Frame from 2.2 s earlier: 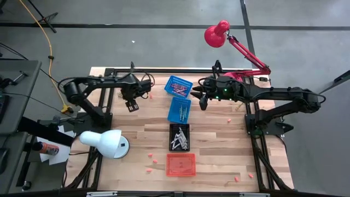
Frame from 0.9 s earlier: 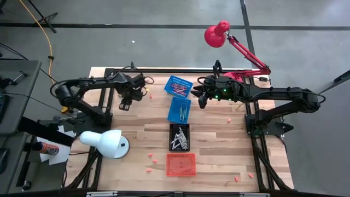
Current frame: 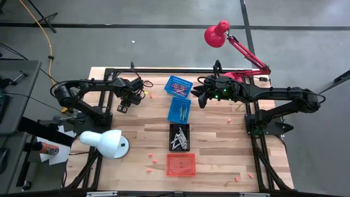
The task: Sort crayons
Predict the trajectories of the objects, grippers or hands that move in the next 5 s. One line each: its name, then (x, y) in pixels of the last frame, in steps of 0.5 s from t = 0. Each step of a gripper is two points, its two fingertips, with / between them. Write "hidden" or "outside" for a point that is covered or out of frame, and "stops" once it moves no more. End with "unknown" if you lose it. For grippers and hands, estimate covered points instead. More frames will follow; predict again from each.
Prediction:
silver screw: hidden hidden hidden (163, 87) (172, 96) (179, 98) (176, 105) (173, 111) stops
robot's left gripper: (129, 100)/(128, 104) (128, 102)/(126, 104) (134, 99)/(134, 99) (162, 88)/(162, 88) (171, 96)/(171, 96) (178, 97)/(178, 97) (182, 104)/(182, 105) (175, 85)/(177, 89) (165, 81)/(166, 86) (162, 76)/(164, 83) (155, 73)/(156, 80)
robot's right gripper: (192, 92)/(194, 89) (192, 92)/(194, 89) (192, 95)/(195, 91) (197, 97)/(198, 93) (196, 104)/(196, 100) (195, 97)/(195, 93) (195, 94)/(195, 90) (197, 92)/(198, 88) (197, 90)/(198, 86) (230, 106)/(233, 103) (234, 101)/(236, 97)

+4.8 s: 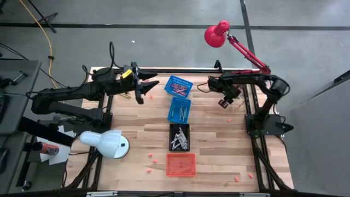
silver screw: hidden hidden hidden hidden hidden (188, 100) (183, 106) (179, 110) stops
robot's left gripper: (158, 74)/(159, 81) (154, 73)/(155, 79) (154, 73)/(155, 79) (153, 72)/(154, 78) (154, 75)/(155, 81) (154, 76)/(155, 82) (154, 76)/(155, 82) (154, 76)/(155, 83) (154, 76)/(155, 83) (154, 80)/(156, 86) (157, 87)/(159, 92)
robot's right gripper: (234, 101)/(237, 98) (234, 100)/(235, 96) (232, 102)/(232, 102) (226, 107)/(226, 107) (201, 115)/(201, 115) (188, 101)/(188, 101) (186, 109)/(186, 109) (178, 109)/(179, 108) (178, 110)/(180, 108) (196, 92)/(197, 88) (194, 88)/(195, 83)

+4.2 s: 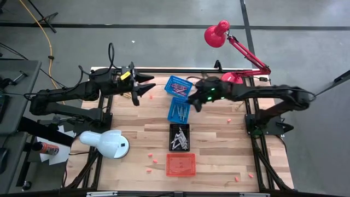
gold crayon-like stick: (125, 94) (125, 94) (125, 94) (125, 94) (125, 94) (125, 94) (125, 94) hidden (148, 83) (155, 84) (157, 89)
robot's left gripper: (154, 77)/(155, 83) (157, 85)/(158, 90) (157, 86)/(159, 92) (138, 81)/(143, 84) (123, 91)/(128, 89) (125, 94)/(130, 91) (127, 95)/(130, 92) (130, 94)/(130, 94) (147, 91)/(147, 91) (157, 89)/(157, 89) (158, 93)/(158, 93)
robot's right gripper: (186, 102)/(188, 99) (194, 88)/(196, 83) (194, 88)/(195, 83) (194, 88)/(195, 84) (195, 90)/(196, 86) (195, 92)/(197, 88) (196, 93)/(198, 89) (196, 93)/(198, 89) (196, 93)/(198, 89) (193, 88)/(193, 83) (193, 88)/(193, 82)

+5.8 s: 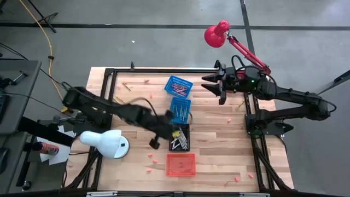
robot's left gripper: (174, 133)/(174, 133) (178, 158)/(178, 158) (177, 160)/(176, 160) (178, 154)/(178, 155) (176, 150)/(174, 155) (171, 122)/(170, 127) (162, 88)/(163, 92) (159, 83)/(161, 87) stops
robot's right gripper: (202, 85)/(202, 79) (203, 86)/(204, 81) (203, 86)/(204, 81) (204, 84)/(204, 80) (204, 82)/(205, 78) (204, 83)/(206, 79) (208, 90)/(210, 86) (206, 86)/(208, 82) (204, 83)/(206, 80) stops

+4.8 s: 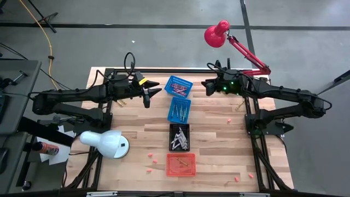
robot's right gripper: (202, 82)/(206, 81) (200, 90)/(202, 86) (198, 93)/(199, 88) (197, 89)/(199, 85) (197, 89)/(199, 85) (220, 123)/(223, 120) (212, 97)/(216, 94) (211, 90)/(214, 86) (212, 94)/(214, 90) (212, 97)/(212, 97) (213, 112)/(213, 112)

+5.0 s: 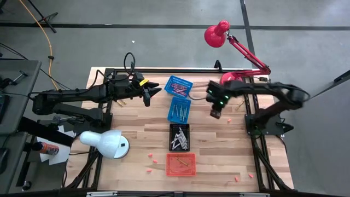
gold crayon-like stick: hidden (203, 119) (187, 105) (188, 130) (189, 155) (187, 168) (184, 171) stops
robot's right gripper: (213, 112)/(213, 112) (202, 117)/(202, 117) (187, 101)/(187, 101) (186, 103)/(186, 103) (188, 145)/(188, 145) (181, 169)/(181, 169) (184, 164)/(184, 163) (192, 158)/(191, 151) (214, 129)/(215, 124) (202, 91)/(204, 85) (202, 88)/(205, 83)

